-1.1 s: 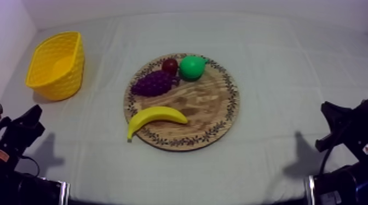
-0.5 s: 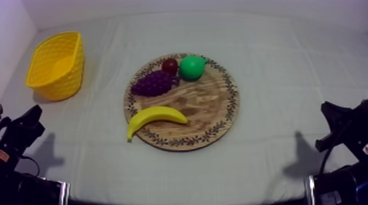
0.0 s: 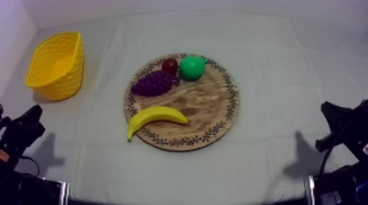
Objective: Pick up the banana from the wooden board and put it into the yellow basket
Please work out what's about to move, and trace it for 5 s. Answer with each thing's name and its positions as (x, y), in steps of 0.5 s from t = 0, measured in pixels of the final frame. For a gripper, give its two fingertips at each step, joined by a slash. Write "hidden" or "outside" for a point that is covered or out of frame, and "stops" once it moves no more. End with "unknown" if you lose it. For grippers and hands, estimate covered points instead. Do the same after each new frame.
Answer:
robot's left gripper: (40, 108)/(41, 108) (31, 89)/(34, 89) (33, 6)/(36, 7) (110, 3)/(114, 6) (129, 74)/(133, 78) (127, 89)/(130, 96) (131, 95)/(133, 102) (124, 97)/(136, 124) (124, 92)/(142, 125) (139, 101)/(153, 124) (147, 105)/(160, 125)

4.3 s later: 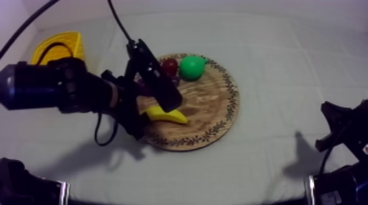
yellow banana: (156, 117) (157, 118) (159, 119) (160, 120) (154, 84) (99, 31) (55, 34) (53, 57) (55, 67) (55, 74) (55, 75)
robot's left gripper: (134, 97)/(150, 123) (145, 104)/(158, 125) (147, 105)/(160, 124) (153, 115)/(160, 127) (148, 91)/(156, 101) (92, 28)/(102, 33) (44, 37)/(53, 37) (48, 62)/(56, 61) (52, 67)/(61, 66) (55, 71)/(65, 70) (53, 72)/(66, 69)

